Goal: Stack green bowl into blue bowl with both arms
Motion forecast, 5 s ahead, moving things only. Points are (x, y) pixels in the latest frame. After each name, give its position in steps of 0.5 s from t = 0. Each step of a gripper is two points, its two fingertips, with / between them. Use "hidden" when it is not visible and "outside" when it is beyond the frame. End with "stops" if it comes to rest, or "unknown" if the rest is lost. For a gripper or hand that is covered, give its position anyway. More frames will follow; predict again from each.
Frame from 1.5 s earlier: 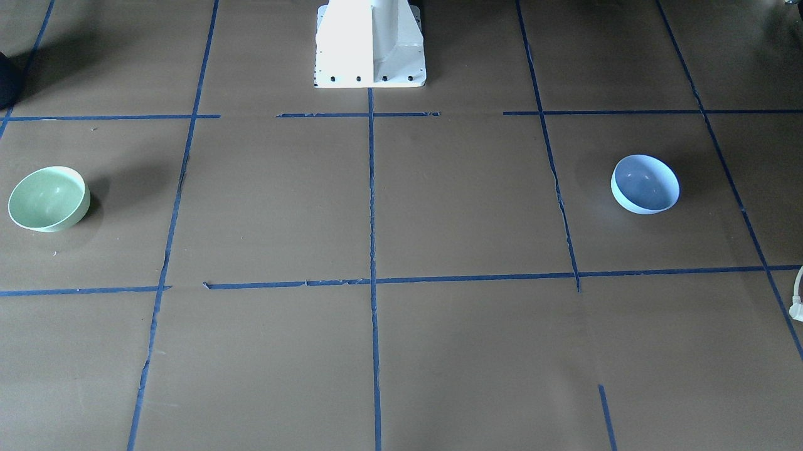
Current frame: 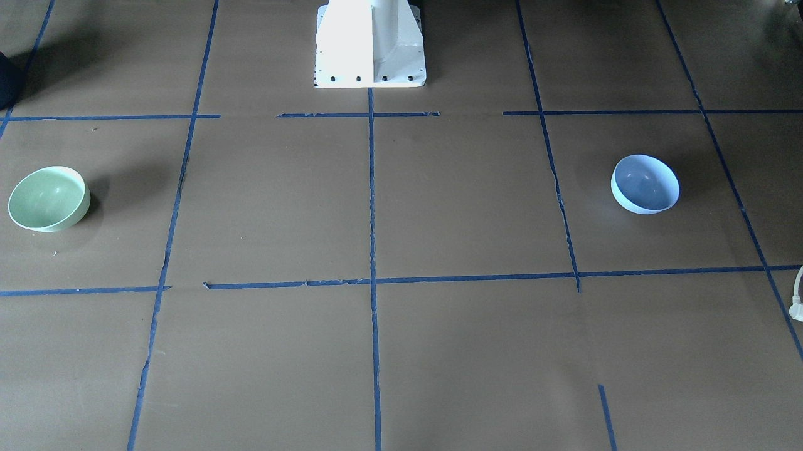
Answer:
blue bowl: (645, 184) (645, 184) (645, 184) (645, 184) (635, 189) (609, 202) (497, 205) (401, 200) (385, 196) (374, 193) (375, 193)
robot's left gripper: outside (760, 174)/(721, 171) (704, 179)/(667, 179) (691, 186)/(656, 186) (673, 193)/(655, 194) (644, 202)/(643, 202) (533, 204)/(531, 205) (416, 196)/(414, 196) (404, 193)/(402, 193) (420, 190)/(396, 192) (546, 185)/(500, 181)

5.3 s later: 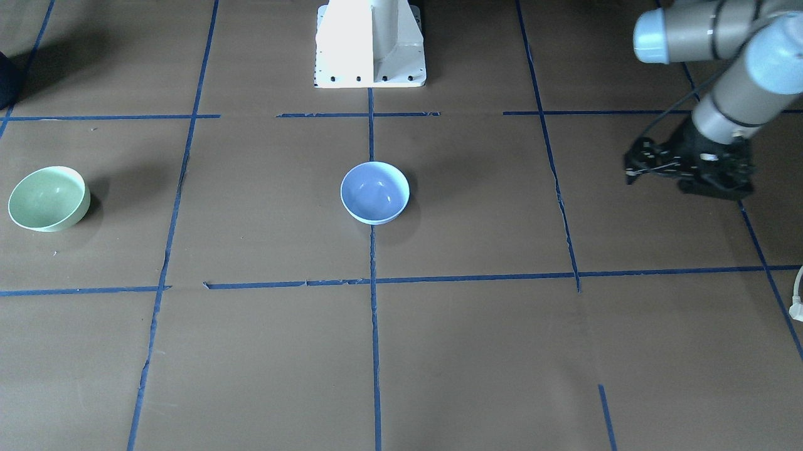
green bowl: (49, 199) (49, 199) (51, 199) (57, 199) (63, 198) (94, 196) (196, 190) (298, 183) (379, 180) (376, 188) (375, 191)
robot's left gripper: (683, 190)/(634, 182) outside/(788, 143) outside/(795, 125) stops
robot's right gripper: outside outside outside (22, 211)/outside (19, 213)/(4, 215) (39, 217)/(36, 217) (177, 219)/(175, 219) (327, 182)/(324, 182) (354, 179)/(352, 178) (348, 188)/(345, 187) (358, 189)/(328, 181)

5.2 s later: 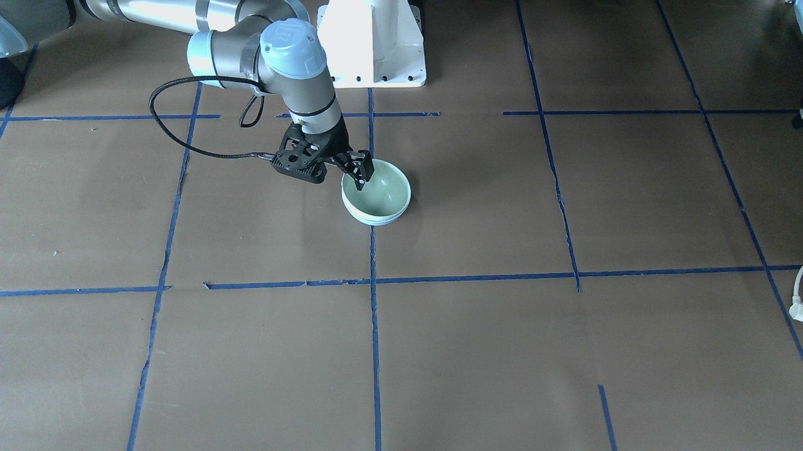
robot's right gripper: (359, 187)/(318, 176) (298, 196)/(248, 188) (92, 230)/(28, 235) outside outside outside outside outside stops

